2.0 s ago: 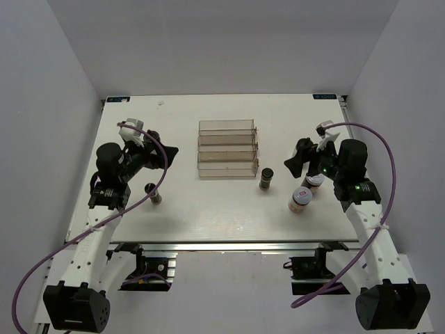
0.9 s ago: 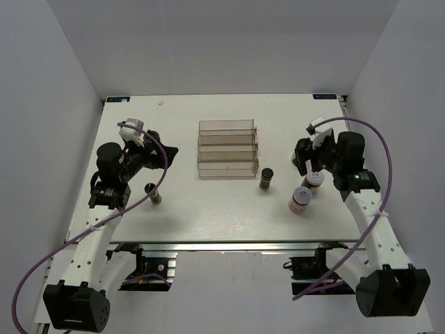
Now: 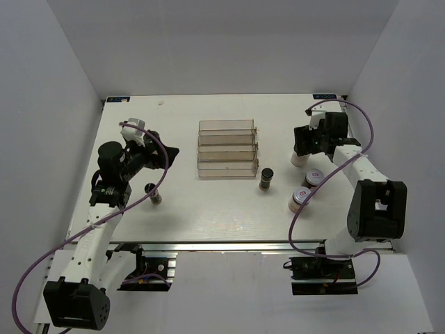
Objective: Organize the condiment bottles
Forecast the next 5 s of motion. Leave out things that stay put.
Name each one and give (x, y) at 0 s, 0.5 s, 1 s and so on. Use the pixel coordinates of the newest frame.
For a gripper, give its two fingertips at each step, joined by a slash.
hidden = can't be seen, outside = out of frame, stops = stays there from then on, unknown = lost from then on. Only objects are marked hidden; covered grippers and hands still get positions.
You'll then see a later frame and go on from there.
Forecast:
white bottle with black nozzle cap: (300, 152) (300, 152) (300, 151) (295, 119) (253, 110) (241, 115) (241, 122) (241, 125) stops
robot's left gripper: (158, 145)/(178, 149) (159, 145)/(178, 149) (159, 145)/(178, 149) (159, 146)/(178, 150) (159, 148)/(178, 152) (159, 150)/(178, 153) (159, 150)/(178, 153) (159, 152)/(178, 154) (157, 152)/(177, 154) (149, 153)/(170, 153) (141, 157)/(163, 155)
robot's right gripper: (295, 148)/(315, 143) (295, 148)/(311, 144) (295, 147)/(310, 143) (290, 115)/(305, 109) (248, 106)/(260, 98) (235, 114)/(246, 106) (236, 120)/(246, 112) (235, 122)/(245, 114) (231, 126)/(244, 115) (237, 121)/(251, 109) (248, 144)/(259, 129)

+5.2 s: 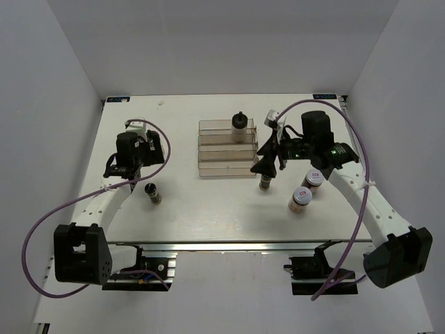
beige bottle with black nozzle cap: (155, 145) (155, 145) (155, 145) (155, 145) (158, 139) (177, 124) (206, 115) (211, 120) (210, 122) (209, 127) (211, 128)
robot's left gripper: (139, 153)/(161, 152) (141, 145)/(162, 144) (141, 142)/(161, 140) (142, 137)/(158, 136) (145, 138)/(160, 136) (167, 114)/(183, 114) (199, 102)/(215, 104) (203, 109)/(218, 110) (202, 110)/(217, 112) (202, 117)/(217, 120) (204, 119)/(223, 123)
robot's right gripper: (250, 168)/(257, 153) (255, 191)/(260, 174) (256, 192)/(260, 174) (256, 192)/(260, 174) (256, 192)/(261, 174) (258, 184)/(259, 179) (258, 182)/(258, 182) (258, 182)/(258, 182) (258, 182)/(258, 182) (259, 181)/(259, 181) (257, 187)/(261, 175)

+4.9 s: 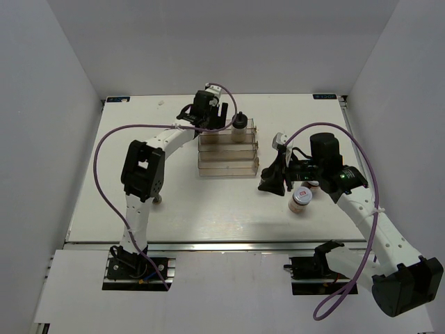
small black-capped spice shaker: (266, 179) (266, 179) (266, 179) (266, 179) (266, 179) (265, 173) (264, 157) (249, 137) (243, 138) (244, 144) (243, 145)
robot's left gripper: (205, 119)/(223, 123) (197, 106)/(218, 110) (166, 128)/(190, 131) (153, 147)/(178, 150) stops
robot's right gripper: (258, 187)/(261, 176) (258, 186)/(265, 169) (260, 176)/(273, 161) (260, 178)/(274, 165) (261, 179)/(272, 169) (263, 177)/(270, 171) (263, 164)/(270, 156) (246, 134)/(253, 127) (240, 135)/(247, 129) (240, 143)/(247, 137) (237, 145)/(248, 135)

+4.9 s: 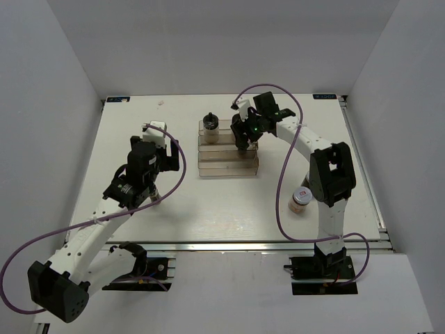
small spice shaker with glossy black cap: (153, 193) (153, 193) (153, 193) (153, 193) (153, 193) (153, 193) (156, 187) (172, 157) (203, 130) (209, 134) (211, 138)
robot's left gripper: (151, 149)/(176, 152) (152, 153)/(177, 153) (138, 182)/(161, 172) (139, 189)/(161, 180) (140, 192)/(158, 184) (145, 193)/(159, 186) (147, 193)/(158, 188) (161, 158)/(173, 156) (197, 122)/(208, 122) (203, 131)/(214, 131) (205, 134)/(215, 135)
robot's right gripper: (237, 145)/(248, 135) (244, 139)/(257, 126) (250, 175)/(255, 165) (251, 179)/(255, 169) stops

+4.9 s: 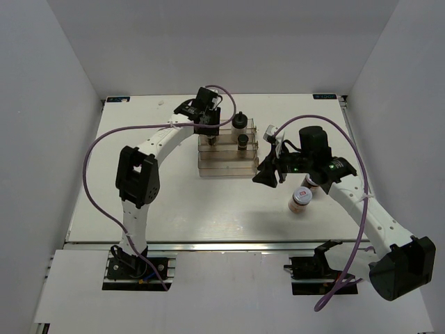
light brown jar with white lid: (300, 200) (300, 200) (300, 200) (300, 200) (300, 200) (300, 200) (300, 200) (300, 200) (300, 200) (295, 195) (264, 175)
robot's left gripper: (205, 132)/(215, 133) (205, 139)/(215, 140) (201, 139)/(219, 142) (189, 133)/(212, 137) (176, 157)/(198, 164) (171, 153)/(194, 159) (169, 153)/(193, 159) (169, 153)/(192, 159) (168, 153)/(192, 158) stops
robot's right gripper: (252, 179)/(257, 168) (253, 178)/(258, 168) (253, 178)/(258, 167) (259, 175)/(270, 158) (281, 184)/(296, 170) (290, 193)/(303, 178) (294, 203)/(305, 188) (297, 208)/(307, 192) (297, 204)/(305, 192) (294, 203)/(302, 191) (264, 179)/(271, 167)

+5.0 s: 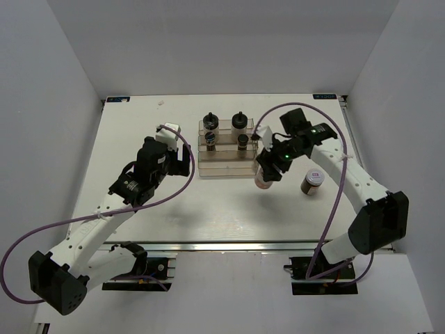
light brown jar with white lid: (266, 176) (231, 158) (216, 151) (212, 155) (212, 160) stops
robot's right gripper: (264, 179)/(271, 166) (224, 157)/(230, 144) (213, 155)/(220, 143) (208, 159)/(215, 147) (208, 165)/(215, 154) (205, 166)/(214, 151) (215, 161)/(225, 143) (284, 152)/(305, 140) (315, 168)/(336, 162) (306, 181)/(325, 175) (305, 183)/(323, 177)

